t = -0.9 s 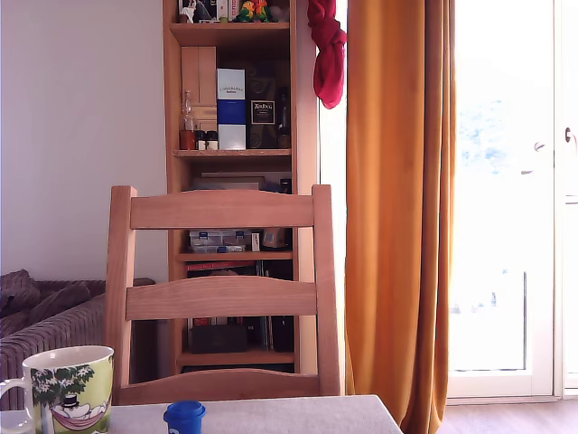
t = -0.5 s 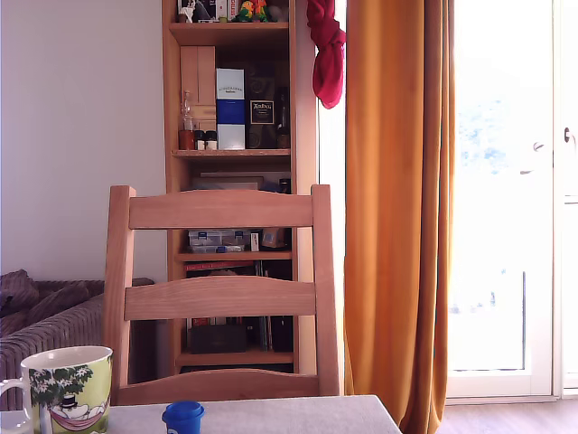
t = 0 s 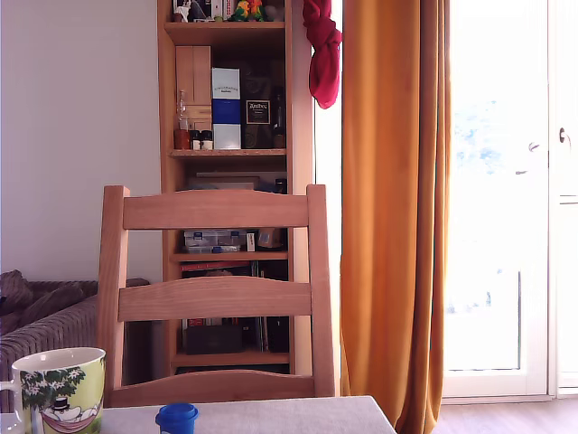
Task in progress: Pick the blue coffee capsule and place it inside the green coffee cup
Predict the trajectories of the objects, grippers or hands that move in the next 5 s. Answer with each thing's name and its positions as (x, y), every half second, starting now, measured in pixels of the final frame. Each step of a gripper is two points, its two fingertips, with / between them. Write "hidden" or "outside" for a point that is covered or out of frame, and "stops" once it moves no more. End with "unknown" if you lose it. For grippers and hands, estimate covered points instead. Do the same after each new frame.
blue coffee capsule: (177, 428) (177, 428) (177, 428) (177, 428) (177, 428) (177, 428) (177, 428) (179, 428) (212, 380) (171, 349) (115, 301)
gripper: outside (64, 191)/(66, 187) (146, 261)/(177, 237) (158, 348)/(231, 322) (140, 413)/(216, 400) outside/(217, 425) outside/(212, 431) outside/(204, 431) (212, 384)/(243, 374) (160, 372)/(191, 366) (115, 292)/(145, 288)

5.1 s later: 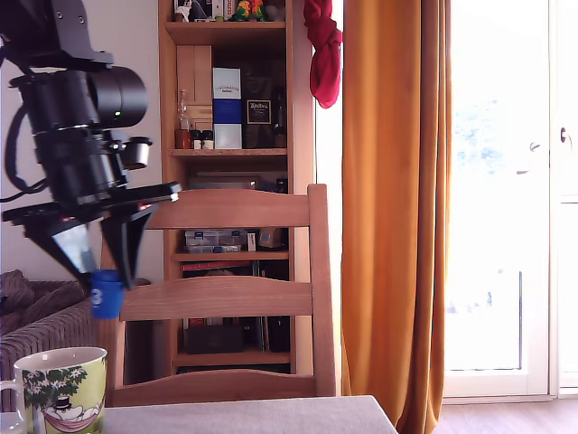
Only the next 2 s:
blue coffee capsule: (107, 293) (51, 297) hidden hidden hidden
gripper: (98, 295)/(129, 291) (45, 299)/(77, 297) (37, 301)/(82, 298) (79, 281)/(89, 280) (54, 187)/(55, 187)

